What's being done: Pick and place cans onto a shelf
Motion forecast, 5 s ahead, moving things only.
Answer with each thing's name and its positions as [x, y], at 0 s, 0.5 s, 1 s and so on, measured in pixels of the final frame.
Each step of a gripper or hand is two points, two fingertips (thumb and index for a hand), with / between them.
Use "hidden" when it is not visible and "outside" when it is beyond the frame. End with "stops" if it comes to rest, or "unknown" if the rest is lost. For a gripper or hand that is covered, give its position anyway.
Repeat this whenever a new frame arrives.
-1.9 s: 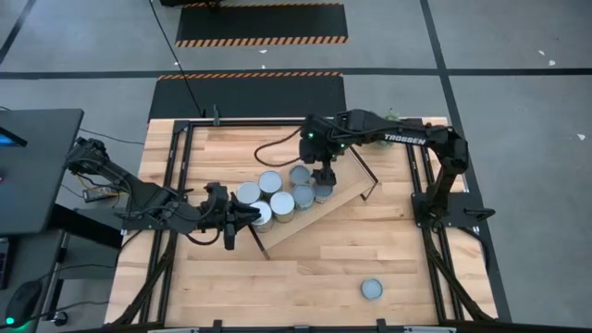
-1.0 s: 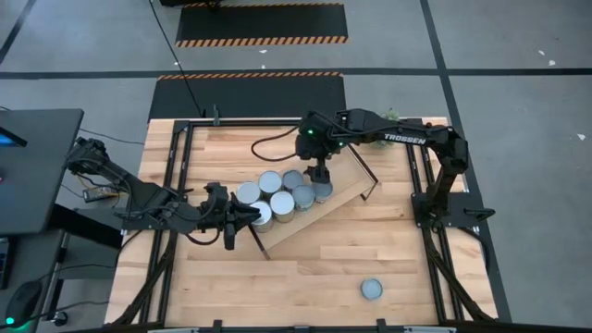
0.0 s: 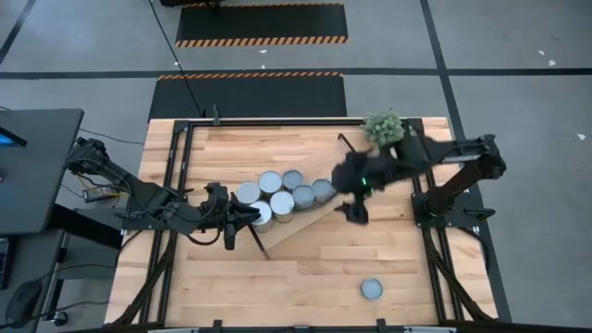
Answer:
short silver can: [372, 290] [372, 290] [372, 290] [372, 290] [371, 289] [369, 288] [366, 280] [359, 250] [357, 221] [351, 189] [347, 184]
robot's right gripper: [335, 208]/[336, 184] [351, 250]/[355, 226] [359, 276]/[360, 252] [370, 294]/[361, 270] [376, 300]/[363, 278] [375, 300]/[364, 279] [369, 287]/[361, 269] [361, 262]/[354, 243] [359, 232]/[355, 212] [349, 195]/[347, 176] [344, 192]/[341, 174]

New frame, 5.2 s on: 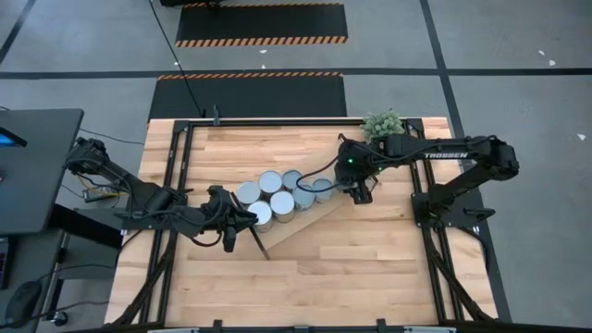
robot's right gripper: [345, 192]/[341, 173] [346, 194]/[342, 173] [348, 193]/[344, 170] [350, 188]/[347, 164] [360, 191]/[355, 168] [355, 197]/[350, 176] [354, 193]/[350, 172] [359, 211]/[354, 189] [349, 233]/[343, 210] [344, 237]/[338, 213] [337, 234]/[331, 211]

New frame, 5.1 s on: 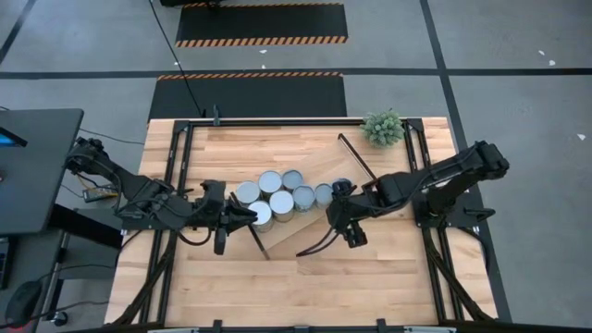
robot's left gripper: [258, 214]/[258, 218] [257, 217]/[258, 221] [256, 219]/[257, 223] [256, 222]/[256, 226] [250, 214]/[250, 215] [232, 188]/[232, 188] [222, 171]/[222, 171] [222, 166]/[222, 166] [221, 162]/[221, 162] [225, 165]/[225, 165] [229, 171]/[229, 171]
robot's right gripper: [336, 232]/[331, 209] [339, 231]/[334, 208] [352, 221]/[348, 198] [364, 219]/[360, 197] [356, 200]/[356, 179] [367, 187]/[366, 171] [379, 174]/[378, 164] [381, 165]/[380, 162] [383, 166]/[383, 166] [378, 168]/[378, 168] [375, 162]/[376, 161]

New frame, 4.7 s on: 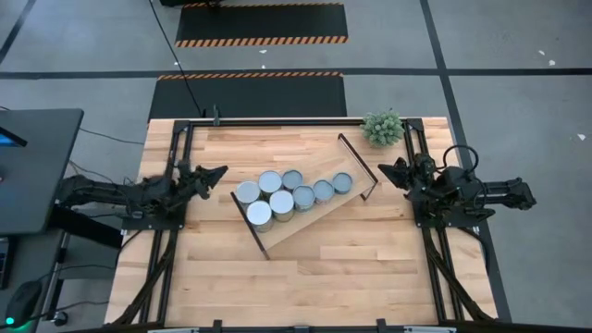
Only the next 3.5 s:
human hand: outside outside outside outside outside [3, 286]/[21, 287] [2, 297]/[20, 284] [2, 303]/[19, 282]

